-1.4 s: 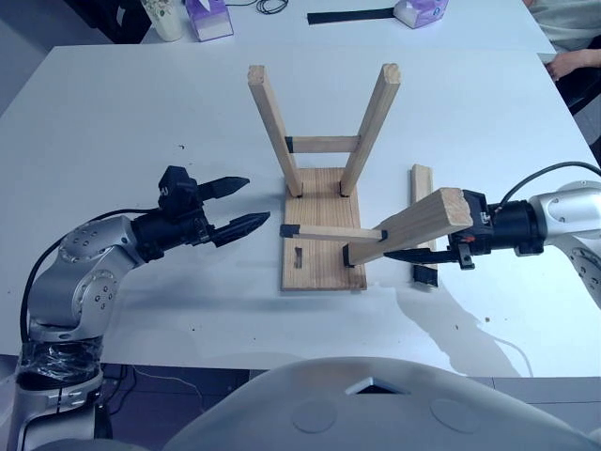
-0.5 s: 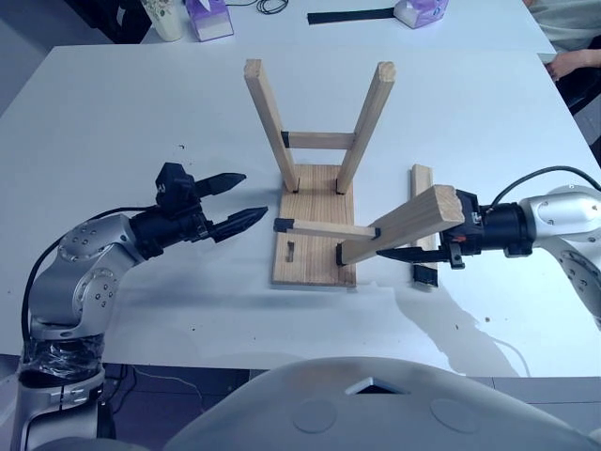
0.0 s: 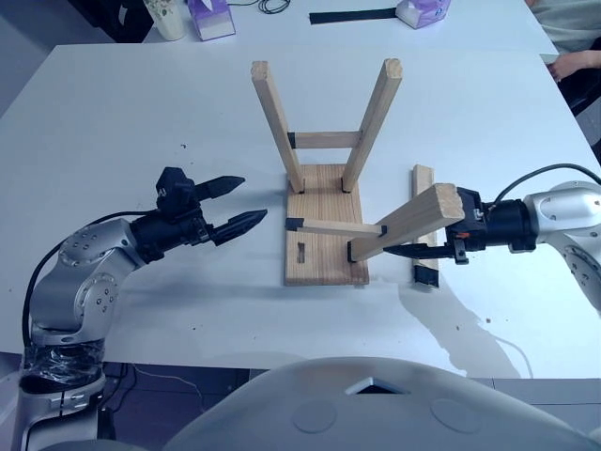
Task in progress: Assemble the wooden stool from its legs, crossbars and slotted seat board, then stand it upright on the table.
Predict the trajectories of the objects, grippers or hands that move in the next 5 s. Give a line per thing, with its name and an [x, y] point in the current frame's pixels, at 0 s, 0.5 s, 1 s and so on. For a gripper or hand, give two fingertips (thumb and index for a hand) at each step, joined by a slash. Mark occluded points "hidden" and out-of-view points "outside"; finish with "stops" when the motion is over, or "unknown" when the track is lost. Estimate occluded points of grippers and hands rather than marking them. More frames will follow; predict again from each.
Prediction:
wooden stool assembly: [342, 188] [335, 191] [329, 194] stops
wooden leg with black tip: [424, 225] [424, 225] [424, 225] [422, 223] [419, 218] [423, 217] [428, 216] [433, 215] [475, 165] [485, 3] [437, 25]
left gripper: [246, 179]/[268, 211] [239, 181]/[262, 212] [231, 183]/[257, 212] [225, 181]/[252, 209] [219, 176]/[248, 203] [212, 165]/[242, 191] [205, 153]/[237, 177] [198, 141]/[231, 163] [173, 86]/[214, 104] [282, 0]/[324, 0] [324, 15]/[353, 28]
right gripper: [386, 222]/[382, 249] [411, 212]/[401, 242] [436, 202]/[420, 236] [442, 210]/[424, 235] [436, 231]/[417, 239] [438, 235]/[419, 240] [441, 235]/[422, 240] [445, 236]/[425, 241] [490, 195]/[463, 195] [505, 3]/[464, 16] [470, 41]/[439, 68]

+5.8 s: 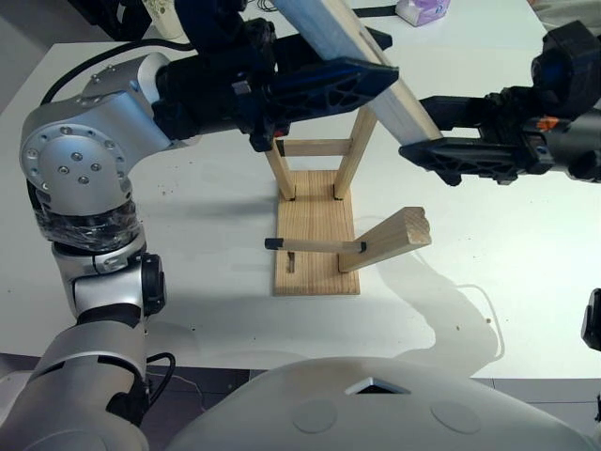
wooden stool assembly: [326, 195] [326, 195] [326, 195] [326, 195] [326, 195] [326, 195] [320, 196] [314, 197] [324, 196] [332, 194] [336, 179]
wooden leg with black tip: [361, 59] [329, 44] [297, 29] [273, 89] [251, 167] [229, 246] [226, 249] [227, 233] [246, 230] [263, 229] [277, 213]
left gripper: [392, 39]/[399, 72] [335, 22]/[344, 39] [279, 4]/[290, 7] [265, 65]/[274, 74] [261, 146]/[267, 166] [258, 227]/[261, 258] [258, 236]/[258, 267] [258, 226]/[256, 256] [275, 225]/[274, 254] [289, 225]/[289, 253] [299, 210]/[302, 237]
right gripper: [413, 102]/[398, 150] [426, 110]/[413, 151] [439, 118]/[427, 152] [442, 137]/[432, 170] [444, 160]/[433, 191] [445, 182]/[435, 213] [440, 190]/[429, 220] [433, 195]/[422, 225] [427, 192]/[418, 226] [423, 197]/[414, 234] [424, 216]/[415, 249]
human hand: outside outside [549, 64]/[554, 75] [546, 49]/[548, 56] [541, 31]/[540, 33] [536, 13]/[532, 9] [535, 10]/[530, 6] [535, 11]/[530, 7] [549, 46]/[546, 53] [555, 60]/[552, 71] [557, 58]/[553, 67]

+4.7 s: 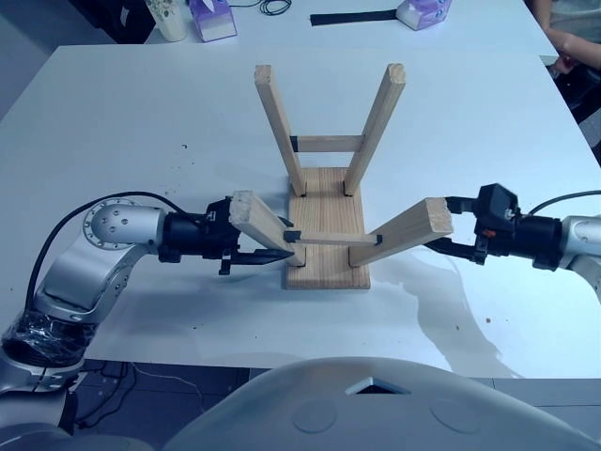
wooden stool assembly: [334, 193] [337, 169] [340, 167] [342, 164] [344, 165] [342, 164] [333, 163] [337, 164] [326, 166] [321, 182] [323, 185]
wooden leg with black tip: [269, 229] [283, 203] [289, 200] [295, 197] [297, 198] [294, 199] [287, 199] [289, 199] [285, 206] [291, 236] [292, 235]
left gripper: [294, 225]/[294, 254] [302, 200]/[307, 225] [308, 198]/[313, 223] [313, 195]/[317, 221] [314, 196]/[319, 221] [312, 196]/[317, 222] [306, 195]/[312, 221] [308, 196]/[313, 221] [302, 203]/[307, 229] [300, 236]/[305, 261] [268, 213]/[276, 247]
right gripper: [422, 202]/[413, 240] [426, 225]/[417, 255] [368, 174]/[359, 194] [319, 134]/[315, 141] [352, 141]/[345, 143] [477, 20]/[454, 22] [442, 119]/[399, 131] [493, 113]/[432, 127] [435, 136]/[384, 142] [436, 136]/[386, 163] [424, 225]/[400, 266]
human hand: [555, 60]/[551, 70] [558, 56]/[555, 64] [558, 59]/[554, 70] [557, 61]/[552, 74] [556, 62]/[551, 76] outside [555, 61]/[551, 72] [556, 62]/[552, 73] [555, 62]/[551, 72] outside [547, 27]/[549, 39]

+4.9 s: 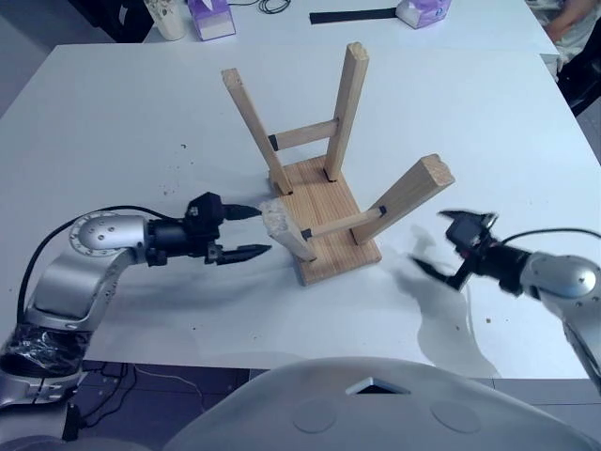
wooden stool assembly: [323, 184] [324, 189] [323, 185] [323, 185] [322, 184] [330, 187] [339, 191] [340, 194] [335, 204] [324, 218] [298, 228]
wooden leg with black tip: [289, 233] [301, 241] [357, 242] [356, 242] [356, 242] [308, 230] [262, 217] [265, 216] [263, 214] [265, 191] [241, 193]
left gripper: [263, 212]/[272, 247] [290, 214]/[293, 248] [332, 244]/[334, 274] [282, 208]/[291, 235] [232, 171]/[247, 195] [236, 192]/[251, 216] [250, 222]/[264, 246] [256, 238]/[266, 263] [255, 263]/[263, 291] [237, 245]/[245, 274] [202, 248]/[209, 282]
right gripper: [439, 212]/[410, 256] [368, 273]/[357, 305] [393, 233]/[386, 243] [387, 242]/[380, 254] [382, 251]/[375, 266] [401, 245]/[387, 255] [419, 238]/[401, 244] [418, 239]/[404, 250] [423, 226]/[416, 243] [432, 223]/[429, 243] [416, 249]/[411, 274]

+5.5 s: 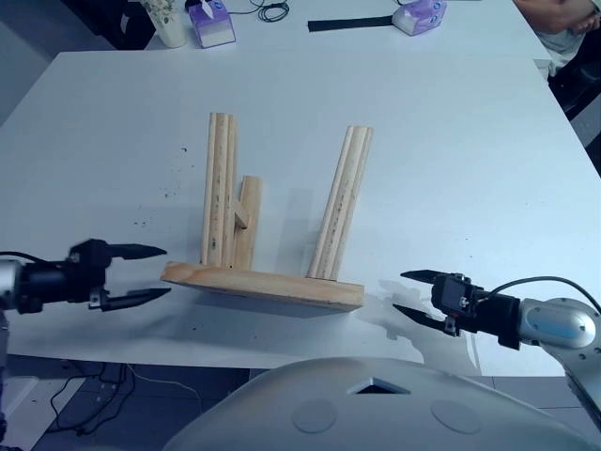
wooden stool assembly: [272, 239] [275, 239] [284, 239] [297, 239] [310, 239] [325, 220] [315, 193] [312, 162] [308, 139] [315, 132] [325, 130]
wooden leg with black tip: [218, 195] [220, 197] [227, 198] [238, 197] [249, 196] [262, 179] [258, 212] [266, 224] [266, 204] [282, 200] [302, 201]
left gripper: [167, 252]/[172, 289] [209, 273]/[212, 302] [232, 282]/[234, 305] [242, 282]/[245, 302] [252, 283]/[255, 299] [246, 271]/[249, 286] [190, 241]/[192, 259] [196, 184]/[198, 197] [203, 146]/[205, 156] [189, 140]/[197, 148] [171, 141]/[186, 146]
right gripper: [400, 274]/[393, 304] [391, 274]/[387, 306] [385, 278]/[382, 306] [380, 283]/[378, 306] [376, 288]/[373, 306] [398, 272]/[395, 289] [446, 225]/[442, 245] [427, 147]/[426, 169] [408, 107]/[413, 125] [452, 109]/[436, 118] [510, 118]/[467, 118]

